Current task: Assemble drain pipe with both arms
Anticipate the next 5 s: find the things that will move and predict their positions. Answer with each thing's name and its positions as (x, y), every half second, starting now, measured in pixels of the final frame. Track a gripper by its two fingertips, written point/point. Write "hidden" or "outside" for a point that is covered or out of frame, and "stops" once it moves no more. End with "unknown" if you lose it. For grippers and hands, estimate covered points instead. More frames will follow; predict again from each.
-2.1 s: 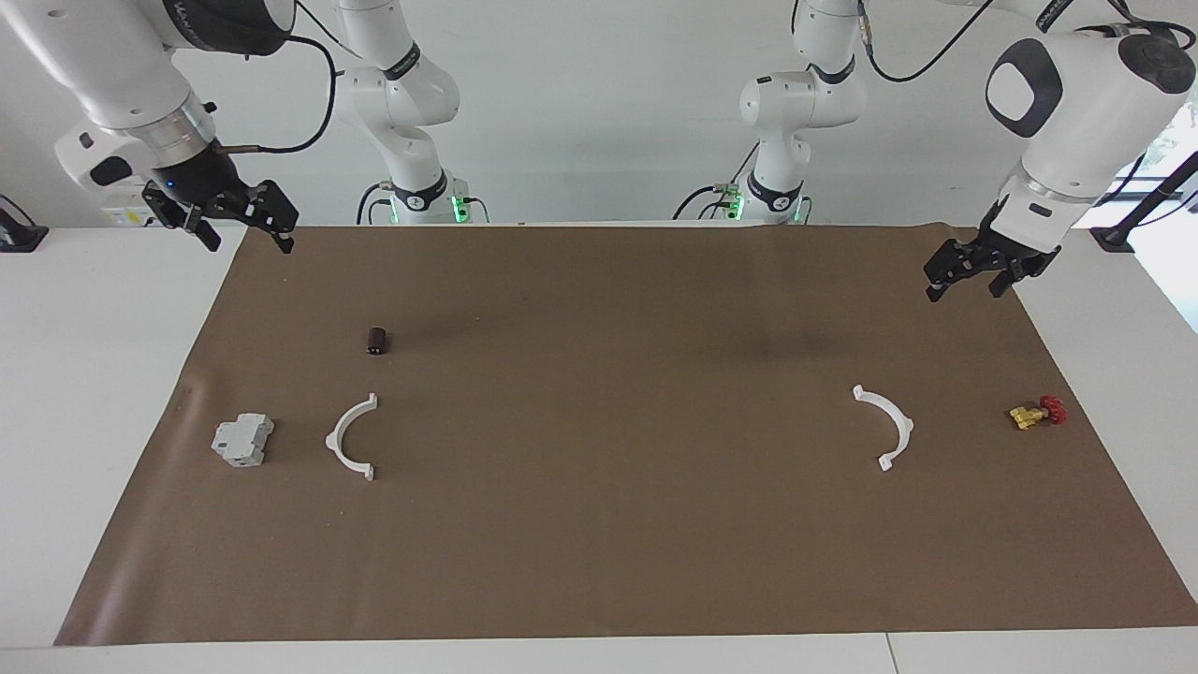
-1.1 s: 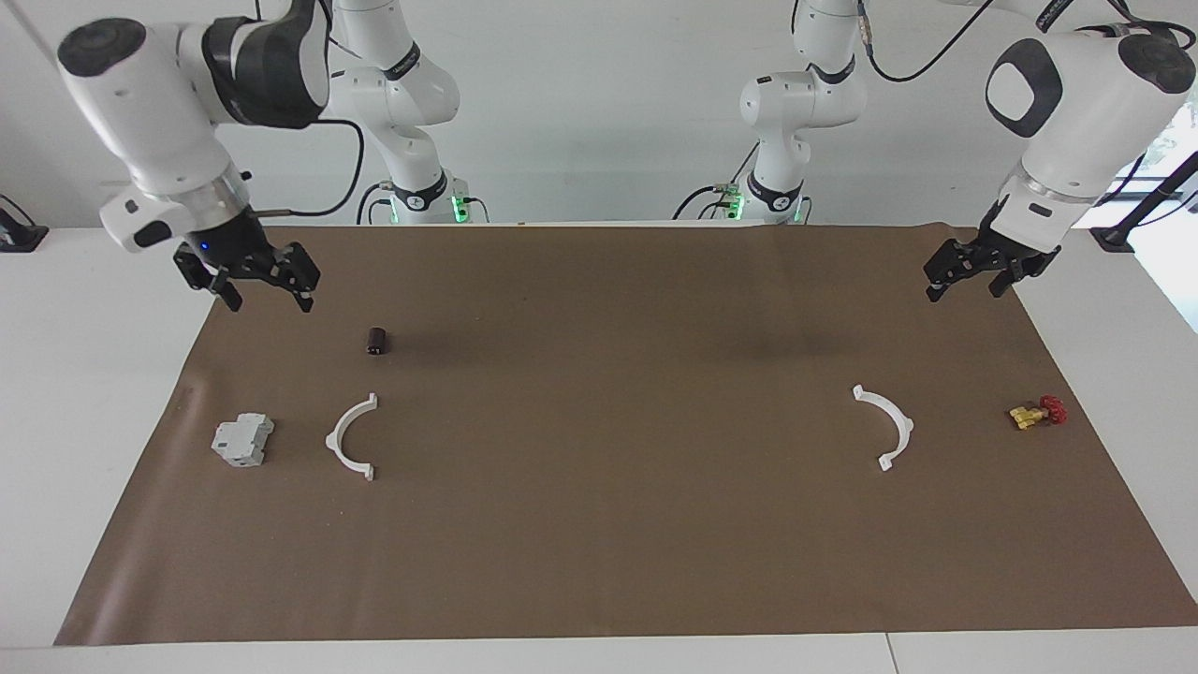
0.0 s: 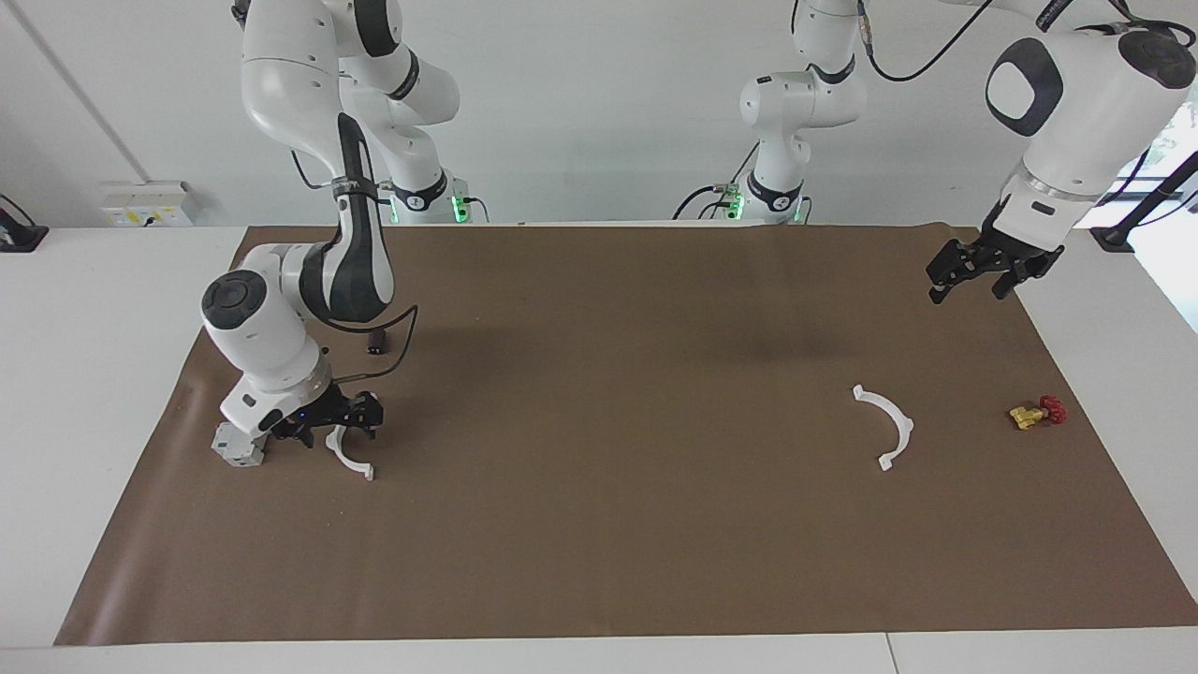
white half-ring pipe clamp: (352, 436) (352, 436) (352, 436) (355, 436) (471, 427) (595, 415) (625, 412) (629, 417) (635, 430) stops
white half-ring pipe clamp: (885, 427) (885, 427) (885, 427) (885, 427) (886, 428) (880, 423) (864, 411) (814, 410) (717, 404) (677, 410) (667, 425)
robot's left gripper: (941, 307)/(1000, 301) (927, 367)/(983, 362) (909, 419)/(962, 414) (889, 425)/(935, 420) (903, 427)/(916, 425) (916, 422)/(927, 421) (890, 410)/(902, 410) (789, 407)/(801, 406) (708, 405)/(720, 403) (683, 416)/(694, 414) (684, 423)/(695, 421)
robot's right gripper: (305, 447)/(358, 438) (317, 451)/(353, 444) (321, 451)/(350, 445) (330, 450)/(342, 447) (437, 445)/(450, 441) (579, 432)/(591, 430) (602, 426)/(613, 423) (605, 436)/(616, 433) (579, 448)/(624, 439) (428, 452)/(491, 445) (405, 453)/(469, 447)

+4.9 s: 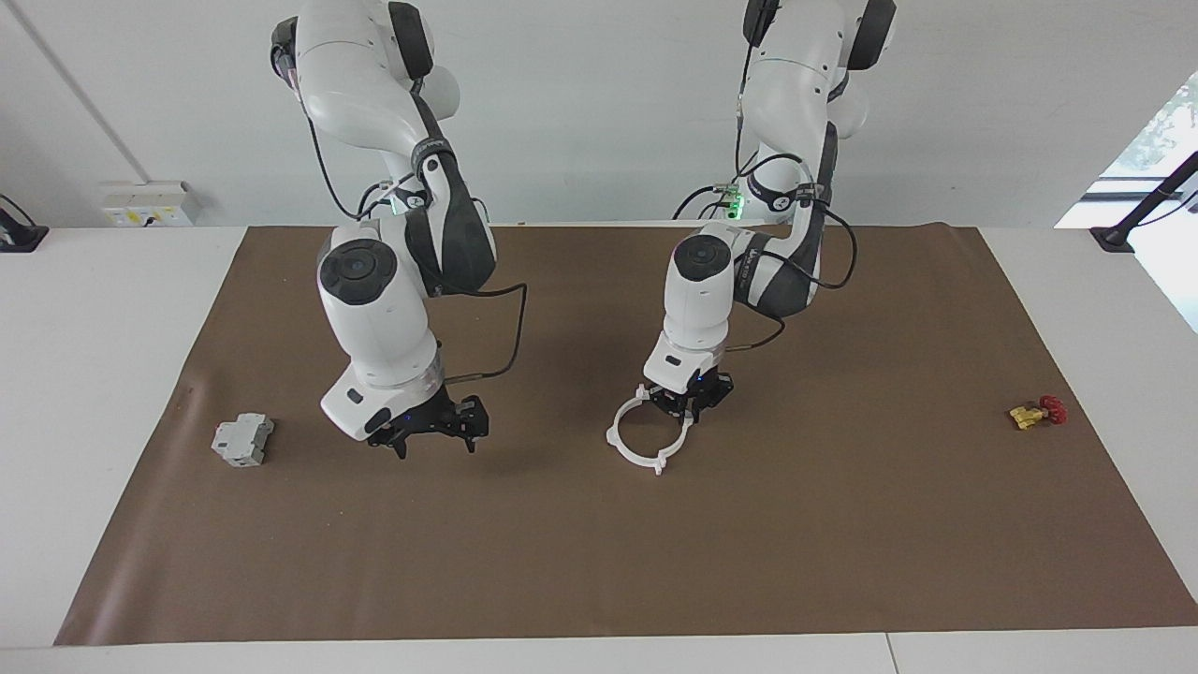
robot's left gripper: (683, 422)/(694, 420) (684, 424)/(695, 422) (682, 423)/(692, 421) (680, 425)/(690, 423) (678, 427)/(691, 424) (661, 428)/(709, 419) (735, 428)/(785, 418) (831, 380)/(885, 377) (909, 330)/(965, 327) (945, 301)/(1005, 300) (951, 286)/(1013, 285)
robot's right gripper: (405, 453)/(468, 447) (403, 453)/(466, 448) (389, 449)/(454, 444) (361, 431)/(427, 429) (267, 308)/(335, 315) (223, 244)/(291, 250) (209, 248)/(274, 257) stops

